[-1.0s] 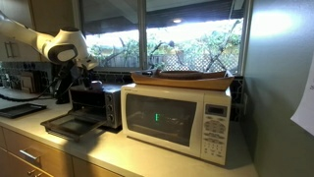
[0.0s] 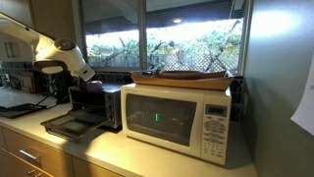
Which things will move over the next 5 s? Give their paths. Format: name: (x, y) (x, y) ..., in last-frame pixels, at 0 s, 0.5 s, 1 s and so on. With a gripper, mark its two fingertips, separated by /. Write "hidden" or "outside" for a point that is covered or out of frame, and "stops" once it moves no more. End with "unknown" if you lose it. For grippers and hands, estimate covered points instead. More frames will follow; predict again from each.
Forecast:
purple bowl: (95, 86) (95, 86) (95, 86) (95, 85) (95, 84) (96, 80) (87, 80) (68, 87) (66, 92) (64, 98) (67, 101)
gripper: (86, 91)/(86, 79) (87, 91)/(87, 79) (89, 93)/(89, 80) (89, 90)/(90, 82) (90, 89)/(90, 82) (91, 84)/(91, 76) (83, 85)/(82, 77) (70, 90)/(67, 82) (63, 97)/(60, 88) (62, 103)/(60, 95) (70, 106)/(70, 98)

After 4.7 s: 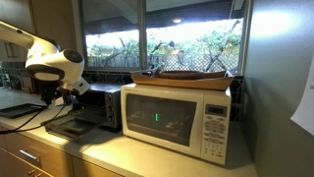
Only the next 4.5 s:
purple bowl: (63, 101) (71, 100) (81, 101) (88, 101) (92, 101) stops
gripper: (65, 105)/(64, 97) (74, 104)/(74, 96) (77, 105)/(78, 97) (82, 102)/(83, 94) (83, 105)/(84, 98) (87, 104)/(89, 96) (87, 107)/(89, 97) (86, 107)/(88, 95) (84, 104)/(82, 94) (77, 97)/(70, 89)

